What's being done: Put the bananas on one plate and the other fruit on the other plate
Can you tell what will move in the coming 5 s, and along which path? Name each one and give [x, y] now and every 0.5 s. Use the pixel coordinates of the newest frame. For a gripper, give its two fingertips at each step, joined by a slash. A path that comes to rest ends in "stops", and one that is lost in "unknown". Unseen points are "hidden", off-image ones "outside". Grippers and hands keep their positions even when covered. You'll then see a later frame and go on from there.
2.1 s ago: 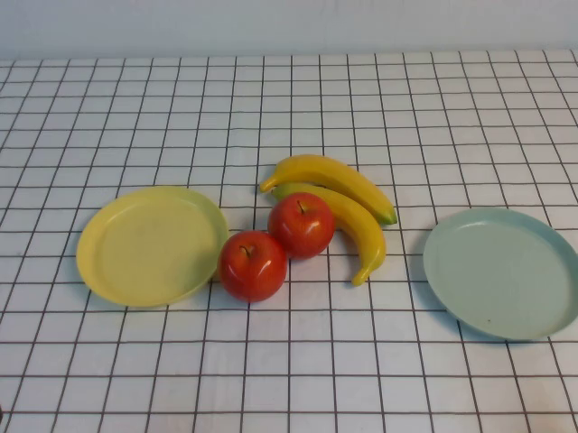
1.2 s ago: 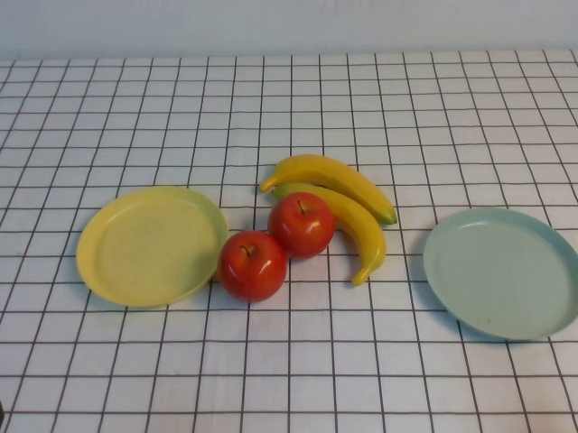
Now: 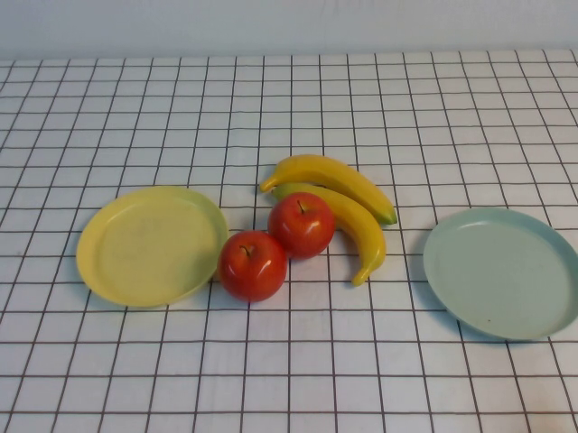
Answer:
red apple: [253, 265] [253, 265] [253, 265] [253, 265] [252, 264] [251, 263] [227, 253] [168, 230] [109, 207] [120, 211] [127, 211]
robot's left gripper: outside [55, 290]/[55, 290] [121, 217]/[136, 229] [192, 196]/[240, 231] [230, 228]/[272, 262] [236, 232]/[275, 266] [225, 231]/[259, 262] [164, 162]/[209, 192] [86, 182]/[132, 201] [103, 185]/[148, 202] [98, 200]/[146, 217]

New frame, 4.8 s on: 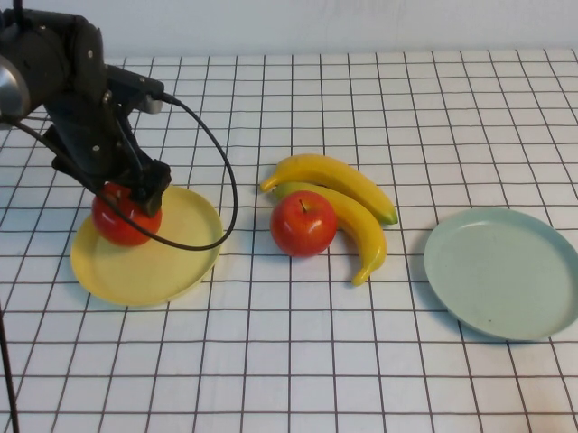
red apple: [126, 213] [129, 207] [131, 202] stops
red apple: [303, 223] [303, 223] [303, 223] [303, 223] [296, 218] [294, 216] [294, 216] [294, 216] [259, 211] [203, 201] [158, 195]
robot's left gripper: [102, 190]/[149, 209] [89, 175]/[138, 193] [158, 134]/[205, 159] [275, 167]/[315, 200] [299, 188]/[335, 222] [282, 181]/[318, 218] [278, 190]/[315, 224] [275, 191]/[313, 222] [274, 193]/[309, 220] [193, 90]/[240, 122] [128, 190]/[175, 208]

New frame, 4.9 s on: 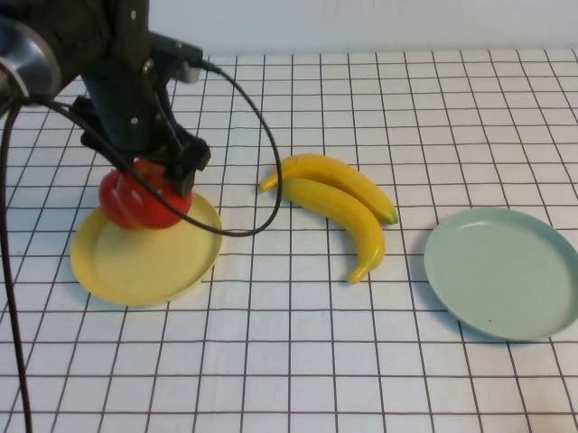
red apple: [132, 198] [127, 199] [121, 201] [114, 203] [105, 204] [101, 206] [102, 205] hidden [98, 207] stops
red apple: [157, 193] [161, 204] [165, 215] [166, 217] [162, 205] [163, 204] [171, 208] [179, 195] [158, 199] [154, 216] [160, 212]
robot's left gripper: [133, 168]/[181, 187] [142, 206]/[190, 228] [135, 205]/[184, 223] [138, 208]/[189, 221] [129, 179]/[182, 206] [140, 178]/[196, 201] [145, 182]/[199, 205] [163, 169]/[216, 195] [151, 176]/[207, 201] [119, 197]/[178, 216] [129, 178]/[187, 194]

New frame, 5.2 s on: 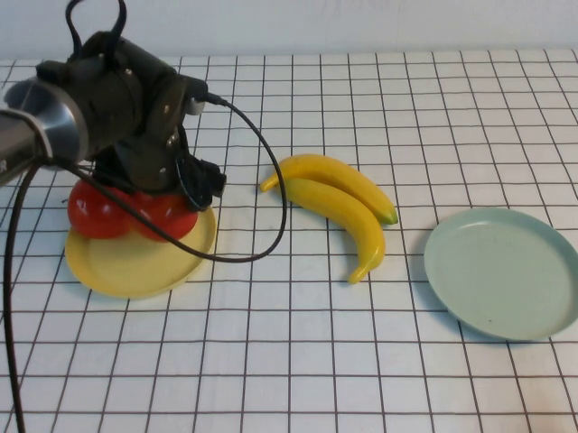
red apple: [163, 207] [167, 223] hidden hidden hidden [157, 199] [153, 253] [152, 254] [152, 265] [156, 265] [158, 265]
yellow plate: [141, 237] [141, 237] [141, 237] [143, 239] [147, 245] stops
robot's left gripper: [135, 188]/[191, 204] [148, 206]/[203, 223] [129, 213]/[186, 230] [133, 243]/[190, 254] [135, 256]/[192, 262] [121, 196]/[181, 201] [114, 210]/[180, 213] [112, 148]/[183, 154] [88, 223]/[90, 222] outside outside

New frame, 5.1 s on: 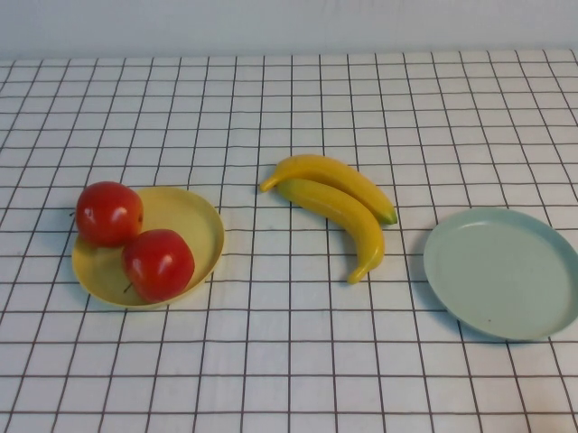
red apple: [158, 265] [172, 260] [161, 264] [166, 263] stops
robot's right gripper: outside outside outside outside outside outside outside outside [457, 206]/[467, 199] [348, 223]/[377, 194] [335, 232]/[360, 204]

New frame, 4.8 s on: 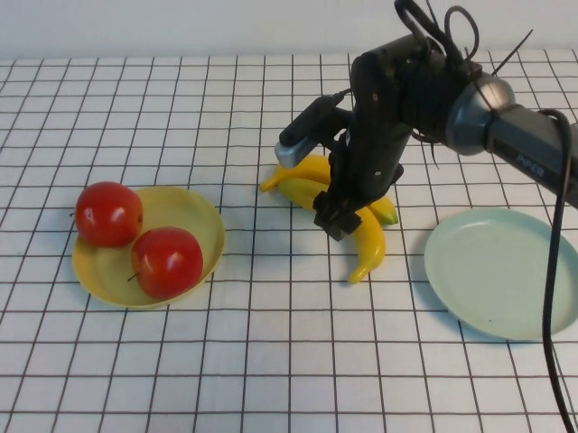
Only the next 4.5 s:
yellow banana: [342, 217] [333, 205] [343, 181] [470, 208] [484, 230] [499, 251] [513, 259] [509, 262] [513, 269] [510, 257]
yellow banana: [334, 180] [336, 179] [335, 180] [335, 180] [335, 180] [335, 180] [335, 180] [336, 181] [337, 189] [359, 142]
robot's right gripper: [337, 229]/[364, 201] [340, 231]/[362, 208] [349, 209]/[370, 191] [460, 236]/[491, 226] [528, 271]/[561, 267] [522, 271]/[565, 265] [442, 169]/[480, 154] [349, 189]/[375, 167] [345, 201]/[369, 182] [374, 164]/[396, 154]

